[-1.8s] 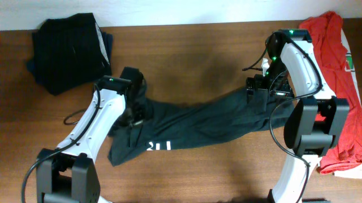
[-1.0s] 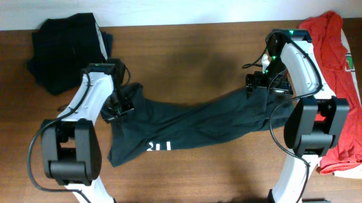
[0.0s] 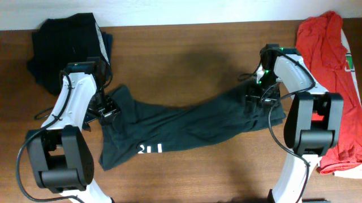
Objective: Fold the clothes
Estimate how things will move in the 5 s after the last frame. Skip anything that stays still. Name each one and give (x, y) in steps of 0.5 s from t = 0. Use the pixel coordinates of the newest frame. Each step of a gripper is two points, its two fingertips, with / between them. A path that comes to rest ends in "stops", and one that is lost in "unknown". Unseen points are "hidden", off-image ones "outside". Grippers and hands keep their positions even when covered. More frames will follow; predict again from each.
dark green T-shirt with white letters: (184, 125) (184, 125) (184, 125) (184, 125) (188, 126) (156, 128) (150, 129) (150, 130) (153, 129) (168, 128) (169, 128)
robot's left gripper: (91, 131)/(113, 120) (91, 130)/(113, 120) (91, 130)/(113, 120) (94, 131)/(112, 122) (144, 129)/(144, 129) (104, 138)/(104, 138) (96, 140)/(96, 140) (88, 139)/(88, 139) (109, 117)/(130, 105) (111, 117)/(134, 105) (124, 112)/(148, 104)
robot's right gripper: (247, 104)/(263, 107) (252, 107)/(252, 107) (273, 103)/(274, 103) (270, 115)/(298, 119) (266, 112)/(266, 112) (255, 115)/(255, 115) (226, 124)/(226, 124) (251, 112)/(255, 113) (231, 115)/(251, 122) (246, 127)/(246, 127) (249, 110)/(250, 110)

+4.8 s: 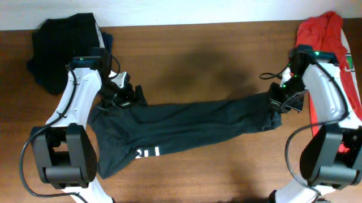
dark green T-shirt with white letters: (175, 127) (161, 130) (152, 131) (152, 131) (154, 131) (164, 131) (164, 130) (166, 129) (170, 128) (174, 126) (180, 125)
robot's left gripper: (123, 113)/(146, 104) (115, 114)/(140, 105) (115, 114)/(139, 105) (114, 114)/(139, 105) (115, 114)/(140, 105) (116, 117)/(141, 108) (96, 127)/(118, 115) (105, 134)/(125, 122) (120, 132)/(120, 132) (134, 108)/(135, 108) (193, 115)/(193, 115)
robot's right gripper: (270, 111)/(271, 111) (209, 114)/(209, 114) (203, 114)/(215, 114) (195, 132)/(195, 132) (221, 119)/(228, 120) (239, 118)/(257, 122) (289, 103)/(313, 121) stops

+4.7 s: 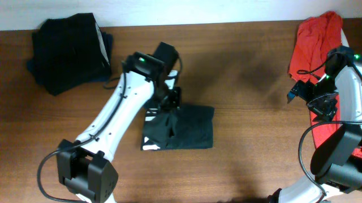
dark green T-shirt with white letters: (176, 126) (183, 125) (182, 125) (182, 124) (184, 123) (184, 120) (186, 121) (186, 120) (187, 121) (188, 122) (189, 125)
robot's left gripper: (171, 109)/(172, 109) (199, 117)/(206, 117) (164, 102)/(193, 102) (172, 115)/(176, 115) (217, 116)/(217, 116) (177, 99)/(181, 98) (211, 110)/(213, 110) (177, 108)/(202, 110) (174, 130)/(174, 130) (218, 157)/(218, 157) (195, 114)/(195, 114)

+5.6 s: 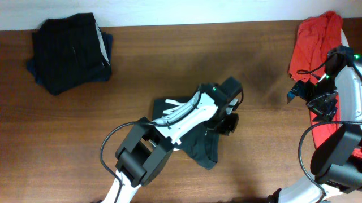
dark green T-shirt with white letters: (190, 128) (191, 128) (191, 128) (191, 128) (191, 128) (191, 128) (194, 127) (197, 127) (197, 127) (197, 127) (192, 124)
robot's left gripper: (229, 133)/(229, 133) (207, 95)/(207, 95) (223, 92)/(223, 92) (213, 96)/(213, 96) (223, 101)/(223, 101) (184, 98)/(213, 102) (180, 122)/(194, 123) (189, 103)/(211, 106) (110, 93)/(138, 88) (152, 140)/(170, 138) (165, 129)/(166, 129)

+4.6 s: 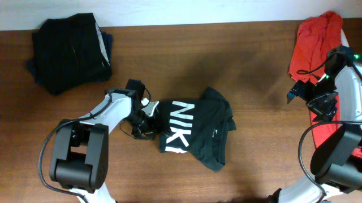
dark green T-shirt with white letters: (197, 127) (191, 124) (145, 87) (101, 51) (81, 41) (78, 48) stops
robot's left gripper: (154, 138)/(172, 135) (163, 128)/(163, 128) (108, 66)/(108, 66) (72, 48)/(72, 48) (64, 30)/(64, 30) (23, 61)/(41, 42) (66, 71)/(80, 62) (43, 93)/(73, 74) (85, 174)/(117, 162) (93, 125)/(126, 129) (93, 125)/(124, 125)

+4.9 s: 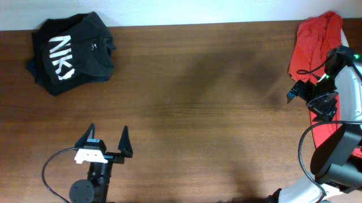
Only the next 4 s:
robot's right gripper: (289, 102)/(313, 120) (289, 102)/(313, 120) (289, 102)/(313, 120) (291, 100)/(315, 118) (295, 91)/(325, 109) (302, 122)/(338, 136) (277, 134)/(307, 138) (260, 119)/(288, 117) (250, 125)/(279, 119)

